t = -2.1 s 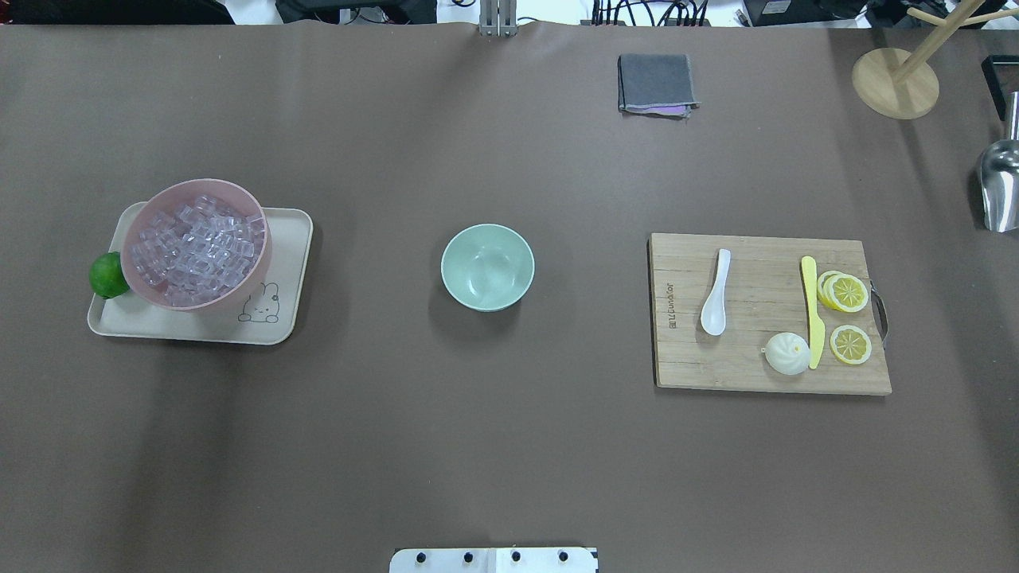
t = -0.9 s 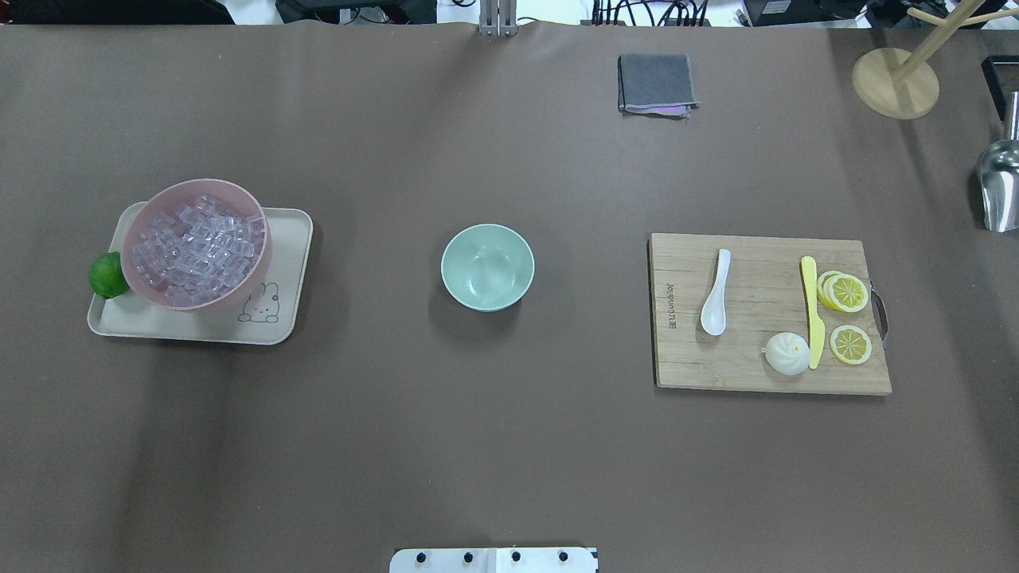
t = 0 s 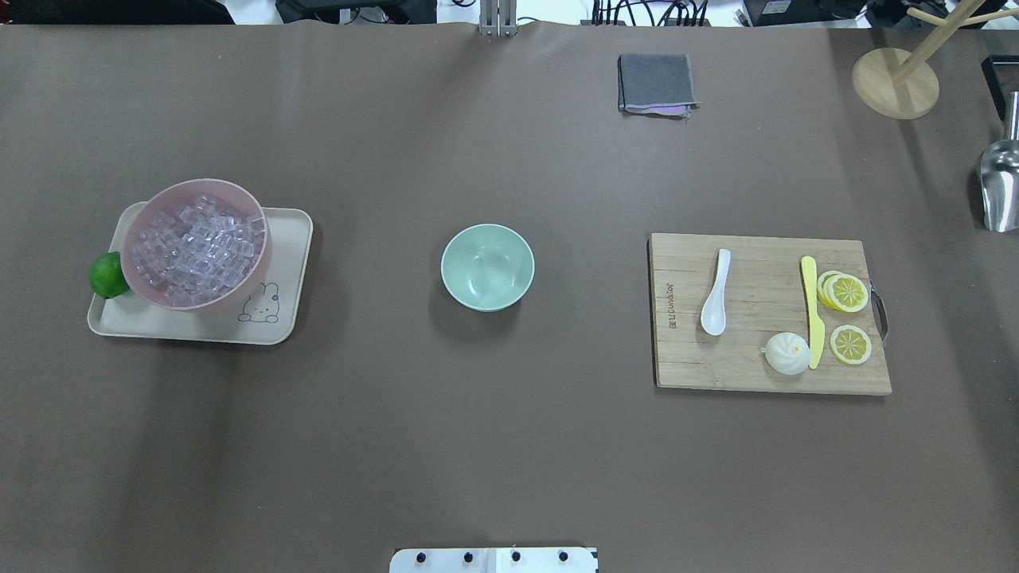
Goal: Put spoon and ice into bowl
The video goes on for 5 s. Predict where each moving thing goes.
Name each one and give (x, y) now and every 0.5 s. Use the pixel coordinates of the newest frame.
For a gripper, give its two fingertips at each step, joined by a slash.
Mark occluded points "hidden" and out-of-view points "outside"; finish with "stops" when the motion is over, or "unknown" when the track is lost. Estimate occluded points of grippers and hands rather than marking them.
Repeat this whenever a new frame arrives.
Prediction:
robot's left gripper: outside outside outside outside outside outside outside/(11, 191) (57, 201)/(125, 198) (104, 215)/(172, 210) (112, 220)/(179, 215) (115, 224)/(183, 217)
robot's right gripper: outside outside outside outside outside (1001, 224)/outside (890, 225)/(949, 225) (787, 245)/(841, 248) (737, 265)/(784, 270) (714, 274)/(755, 279) (705, 276)/(740, 281)

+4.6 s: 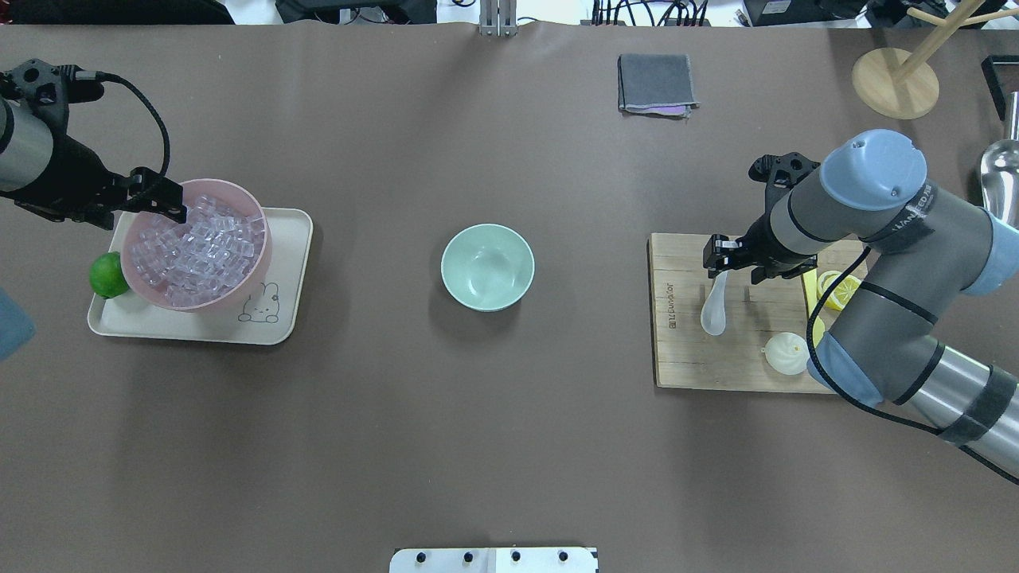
white ceramic spoon: (716, 296) (716, 296) (711, 296) (652, 278) (555, 261) (502, 261) stops
robot's left gripper: (113, 221)/(180, 216) (115, 224)/(182, 217) (115, 225)/(182, 219) (127, 237)/(194, 231) (133, 245)/(200, 239) (138, 246)/(205, 240) (158, 264)/(224, 257) (158, 272)/(223, 265) stops
robot's right gripper: (712, 275)/(752, 280) (704, 276)/(737, 281) (703, 277)/(712, 278) (664, 256)/(674, 258) (567, 233)/(576, 237) (513, 231)/(522, 236) (492, 221)/(523, 242) (528, 204)/(580, 237) (562, 197)/(615, 229) (606, 184)/(661, 214) (725, 170)/(782, 196)

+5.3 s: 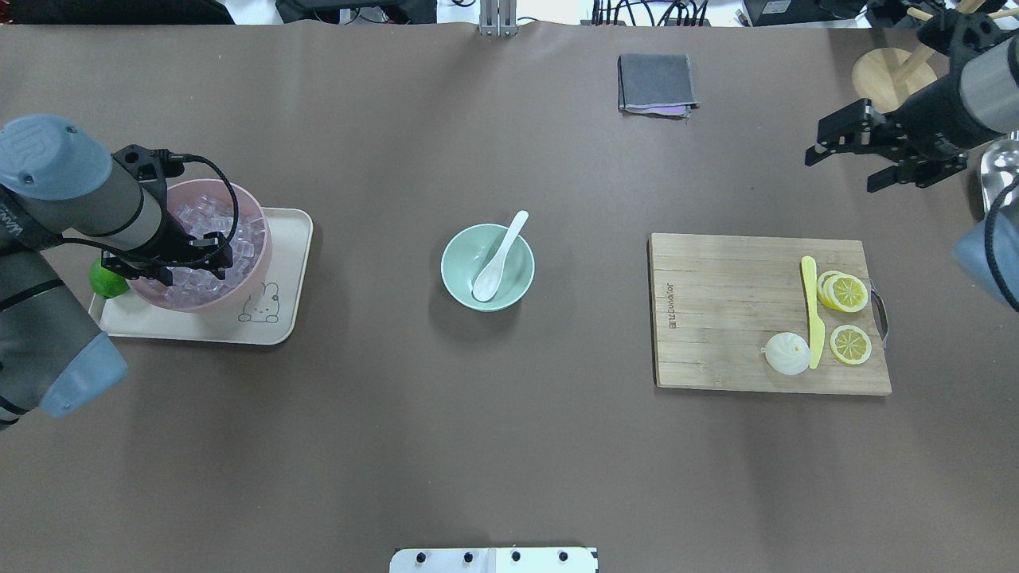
robot's left gripper: (168, 276)/(219, 271) (170, 277)/(216, 272) (186, 273)/(198, 272) (189, 266)/(191, 266) (179, 250)/(193, 248) (171, 238)/(191, 235) (165, 244)/(203, 239) (173, 258)/(211, 253) (177, 264)/(210, 260) (176, 264)/(209, 261) (184, 264)/(201, 262)
robot's right gripper: (793, 163)/(852, 187) (865, 158)/(924, 180) (879, 159)/(937, 181) (884, 159)/(942, 182) (885, 158)/(943, 182) (887, 160)/(945, 183) (899, 163)/(957, 186) (947, 177)/(1006, 196) (962, 186)/outside (970, 192)/outside (974, 194)/outside

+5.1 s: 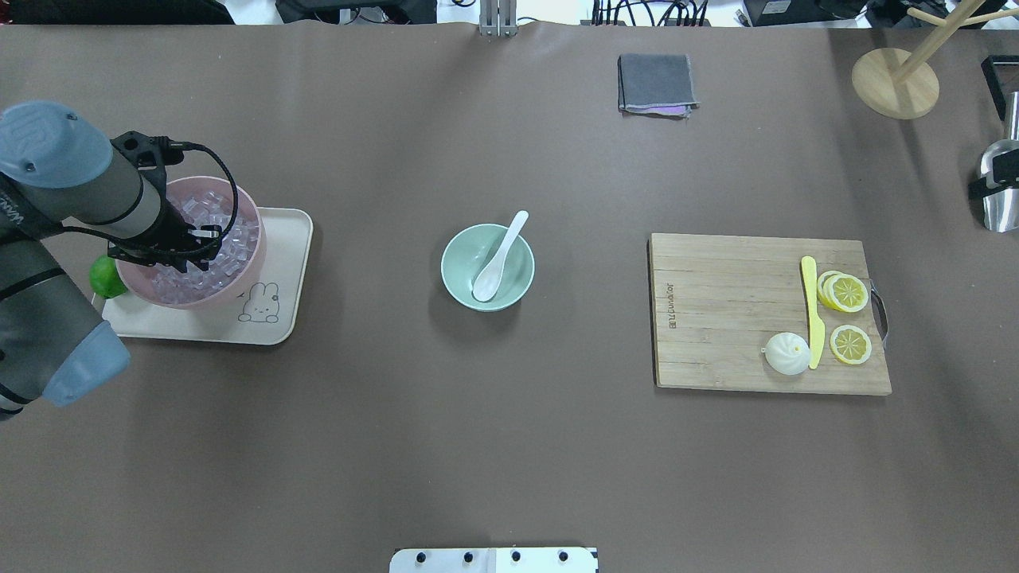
clear ice cube: (193, 267) (264, 253) (335, 240) (408, 235) (467, 276) (469, 284) stops
robot's left gripper: (184, 263)/(202, 261) (200, 242)/(218, 241) (310, 219)/(328, 215) (437, 226)/(454, 222) (439, 232)/(486, 222) (302, 212)/(367, 210) (80, 174)/(155, 190) outside outside outside outside
robot's right gripper: (974, 193)/outside (992, 192)/outside outside outside outside outside outside outside outside outside outside

